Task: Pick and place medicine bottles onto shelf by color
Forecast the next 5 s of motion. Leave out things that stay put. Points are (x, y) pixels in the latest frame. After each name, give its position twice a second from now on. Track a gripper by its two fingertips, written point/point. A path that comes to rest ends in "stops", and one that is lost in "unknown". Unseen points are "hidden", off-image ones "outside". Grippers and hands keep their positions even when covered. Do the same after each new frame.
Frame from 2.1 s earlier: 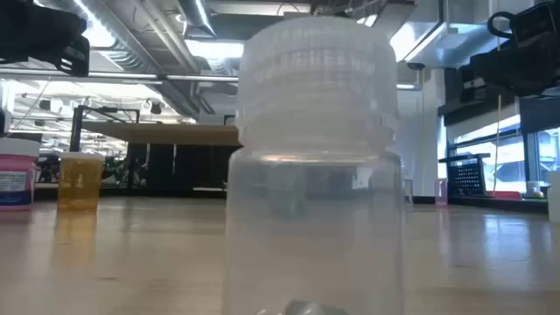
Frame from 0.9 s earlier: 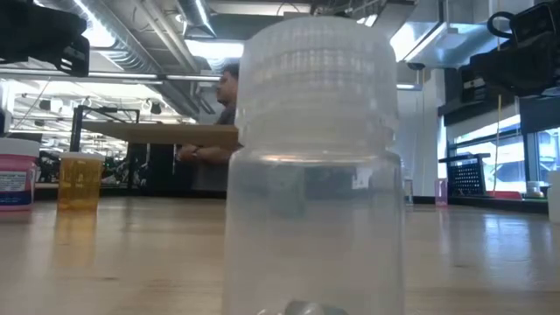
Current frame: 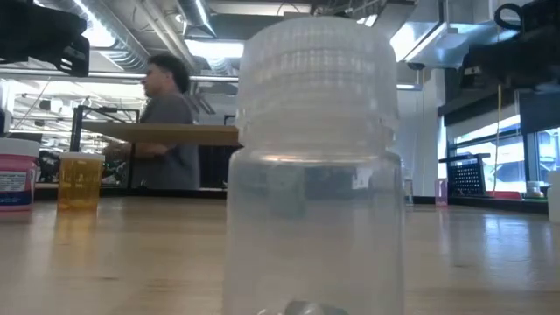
robot's left gripper: (75, 17)/(70, 15) (75, 17)/(70, 15) (88, 20)/(84, 18) (101, 24)/(99, 22) (112, 16)/(110, 14) (116, 19)/(114, 17) outside outside outside outside (182, 12)/(182, 9)
robot's right gripper: (469, 46)/(467, 47) (435, 14)/(435, 14) (389, 25)/(389, 25) (379, 28)/(380, 29) (370, 32)/(373, 40) (364, 40)/(376, 58) (370, 71)/(382, 83) (381, 96)/(394, 105) (385, 80)/(397, 89) (390, 80)/(399, 89) (394, 93)/(400, 101)

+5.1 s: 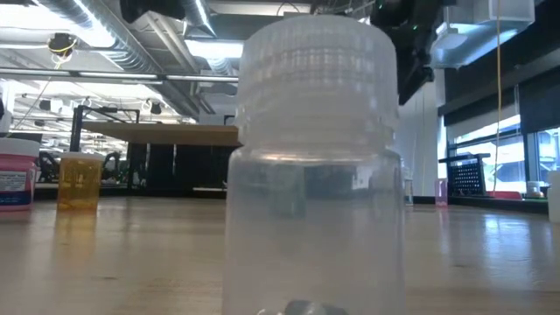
robot's left gripper: (184, 15)/(184, 13) (186, 21)/(186, 19) (184, 24)/(184, 22) stops
robot's right gripper: (392, 101)/(400, 108) (390, 142)/(402, 143) (393, 163)/(404, 160) (393, 165)/(405, 163) (392, 165)/(404, 163) (392, 165)/(405, 163) (392, 165)/(404, 164) (392, 172)/(407, 170) (393, 173)/(407, 170) stops

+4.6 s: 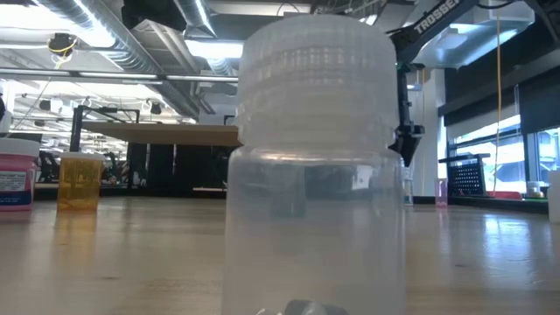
robot's right gripper: (394, 175)/(407, 172) (395, 176)/(407, 173) (395, 176)/(405, 174) (393, 176)/(401, 174) (395, 176)/(402, 174) (400, 175)/(403, 174) (389, 173)/(391, 172) (364, 153)/(368, 153) (347, 92)/(352, 95) (313, 38)/(319, 44) (291, 39)/(297, 45)

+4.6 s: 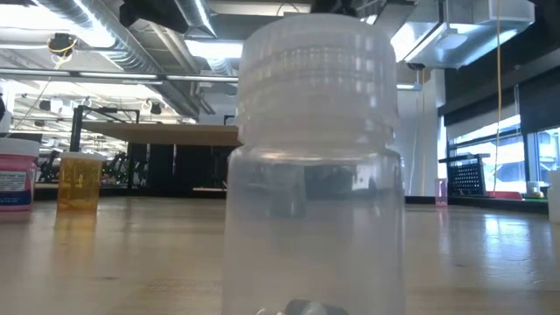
robot's left gripper: (187, 29)/(188, 28) (189, 32)/(190, 31) (194, 25)/(195, 24) (199, 25)/(204, 22) (203, 19)/(208, 16) (208, 16)/(211, 11) stops
robot's right gripper: (307, 32)/(313, 39) (290, 40)/(296, 47) (288, 36)/(293, 43) (286, 33)/(291, 40) (286, 33)/(291, 40) (286, 33)/(291, 40) (290, 36)/(294, 43) (290, 36)/(294, 43) (290, 36)/(294, 43) (287, 30)/(291, 39) (287, 30)/(291, 39)

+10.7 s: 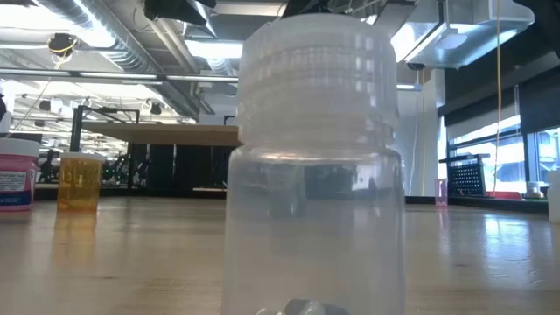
clear bottle with blue label: (272, 38) (271, 37) (268, 32) (262, 29) (246, 20) (242, 25) (242, 25) (242, 25) (235, 27) (197, 21) (159, 15)
robot's left gripper: (207, 20)/(214, 4) (207, 20)/(214, 4) (208, 19)/(215, 3) outside (239, 13)/(244, 2) (246, 26)/(251, 18) (246, 25)/(249, 19) (247, 23)/(249, 19) (237, 26)/(240, 23) (197, 6)/(201, 3) (156, 5)/(160, 1)
robot's right gripper: (280, 25)/(285, 35) (280, 25)/(285, 34) (278, 20)/(282, 30) (275, 14)/(277, 24) (260, 7)/(262, 17) (257, 10)/(259, 20) (257, 10)/(259, 19) (255, 8)/(259, 21) (258, 2)/(261, 17) outside outside

